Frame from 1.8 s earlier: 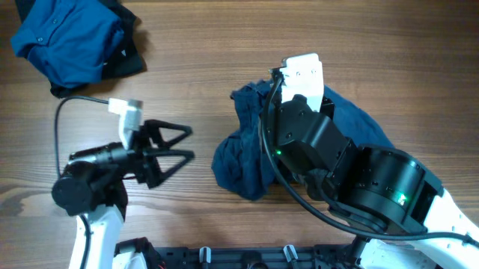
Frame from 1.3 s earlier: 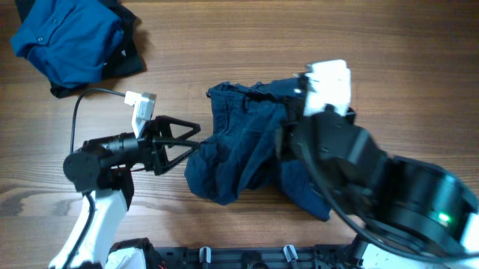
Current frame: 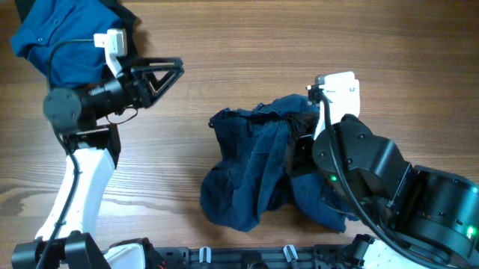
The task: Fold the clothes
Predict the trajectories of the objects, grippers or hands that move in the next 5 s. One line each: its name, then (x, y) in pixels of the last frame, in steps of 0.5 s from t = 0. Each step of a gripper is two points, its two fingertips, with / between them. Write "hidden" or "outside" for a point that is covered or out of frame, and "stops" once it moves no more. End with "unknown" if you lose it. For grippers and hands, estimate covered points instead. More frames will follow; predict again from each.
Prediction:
dark blue shorts: (275, 164) (274, 163) (267, 161) (267, 161) (264, 155) (263, 137) (287, 136) (311, 135) (318, 135) (288, 131) (251, 130)
robot's left gripper: (179, 63)/(180, 69) (145, 114)/(157, 88) (199, 128)/(221, 114) (209, 131)/(225, 123) (220, 123)/(220, 123) (211, 124)/(211, 124) (211, 143)/(211, 143) (243, 154)/(243, 154) (252, 155)/(252, 155) (225, 117)/(225, 117) (153, 101)/(183, 88)
robot's right gripper: (288, 114)/(288, 114) (286, 113)/(287, 113) (275, 110)/(275, 110) (274, 109)/(275, 109) (280, 103)/(280, 103) (295, 90)/(295, 90) (374, 84)/(375, 84) (419, 86)/(420, 86) (422, 87)/(422, 87) (310, 68)/(313, 69) (229, 55)/(275, 61)

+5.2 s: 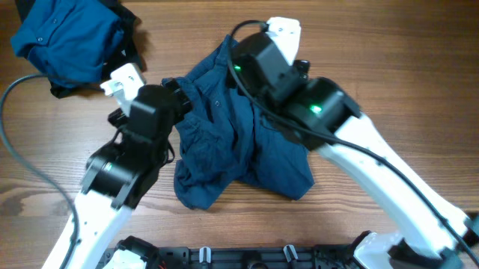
robot's left gripper: (132, 102)/(171, 81) (118, 111)/(160, 92) (115, 113)/(156, 97) (72, 128)/(104, 99) (75, 130)/(106, 100) (78, 138)/(109, 108) stops
robot's right gripper: (238, 60)/(285, 66) (239, 127)/(286, 124) (197, 190)/(239, 186) (184, 225)/(224, 223) (182, 226)/(218, 221) (181, 225)/(217, 219) (178, 234)/(215, 231) (184, 223)/(219, 222) (186, 204)/(213, 206) (191, 200)/(205, 202) (203, 200)/(203, 200)

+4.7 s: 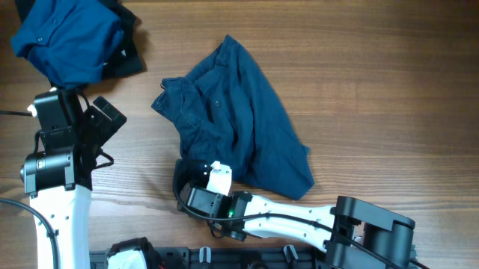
dark blue shorts: (234, 129) (234, 130) (239, 142) (251, 153) (249, 156) stops
robot's left gripper: (80, 139)/(111, 110) (80, 139)/(111, 110) (114, 128)/(141, 103) (151, 126)/(179, 106) (160, 122)/(188, 104) (164, 126)/(192, 110) (164, 107)/(193, 100) (174, 120)/(199, 115) (183, 131)/(191, 129) (192, 129)/(192, 129) (187, 122)/(187, 122)
robot's right gripper: (196, 200)/(204, 201) (213, 202)/(213, 202) (259, 213)/(259, 213) (295, 212)/(298, 212) (293, 202)/(318, 209) (267, 213)/(300, 221) (252, 221)/(285, 227) (252, 222)/(286, 228) (253, 220)/(287, 227) (240, 227)/(278, 230) (232, 236)/(271, 236)

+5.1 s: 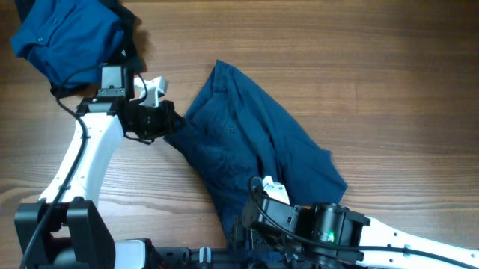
dark blue shorts: (251, 158) (243, 158) (232, 157) (219, 155) (211, 155) (206, 157) (202, 158) (202, 158) (202, 158) (202, 158) (204, 153)
robot's left gripper: (184, 123)/(185, 123) (173, 129)/(174, 128) (164, 127)/(164, 127) (146, 128)/(146, 128) (130, 131)/(130, 131) (122, 133)/(122, 133) (122, 134)/(122, 133) (122, 134)/(122, 133) (122, 134)/(122, 133) (122, 134)/(122, 133) (127, 126)/(127, 126)
robot's right gripper: (232, 237)/(271, 236) (226, 246)/(264, 245) (220, 245)/(258, 244) (211, 247)/(250, 249) (213, 233)/(251, 241) (214, 233)/(251, 246) (228, 217)/(264, 230) (228, 217)/(266, 223) (230, 224)/(265, 222) (230, 225)/(247, 223) (256, 200)/(256, 200)

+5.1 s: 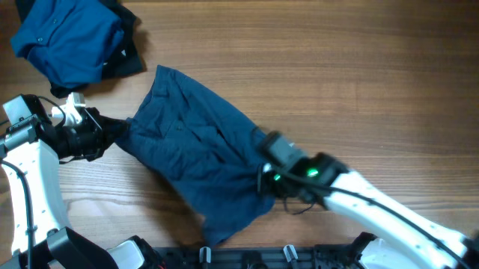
dark blue shorts: (204, 152) (210, 153) (199, 161) (194, 160) (191, 159) (190, 159) (195, 154) (210, 142) (180, 155) stops
robot's left gripper: (128, 124)/(128, 124) (135, 107)/(135, 107) (128, 104)/(128, 104) (115, 102)/(115, 102) (114, 103)/(114, 103) (115, 104)/(115, 104) (117, 102)/(117, 101) (118, 92)/(118, 92) (119, 100)/(120, 100) (115, 98)/(115, 98) (111, 97)/(112, 96)
robot's right gripper: (263, 184)/(264, 184) (313, 113)/(313, 113) (304, 148)/(313, 151) (255, 190)/(273, 194) (225, 205)/(245, 207) (227, 204)/(232, 205) (240, 172)/(240, 172) (290, 107)/(290, 108) (308, 108)/(310, 109) (273, 158)/(293, 162) (242, 198)/(259, 202)

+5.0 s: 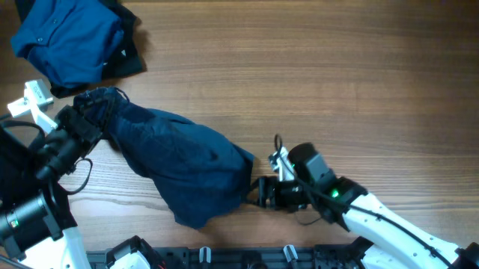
dark blue shorts: (180, 155) (180, 155) (180, 155) (180, 155) (180, 156) (179, 156) (179, 155) (187, 149) (212, 147) (211, 133) (210, 122)
robot's left gripper: (111, 97)/(112, 96) (111, 96)/(111, 95) (112, 97)/(112, 97) (112, 97)/(112, 97) (113, 98)/(113, 98) (114, 100)/(114, 100) (115, 101)/(115, 100) (121, 97)/(121, 97) (130, 111)/(130, 111) (122, 112)/(122, 112) (96, 86)/(97, 79)
robot's right gripper: (242, 198)/(259, 202) (226, 204)/(246, 210) (219, 203)/(238, 214) (220, 193)/(238, 205) (223, 185)/(236, 194) (227, 188)/(231, 190) (227, 185)/(227, 185) (240, 149)/(240, 149) (276, 127)/(277, 127) (305, 109)/(306, 109) (303, 68)/(303, 68)

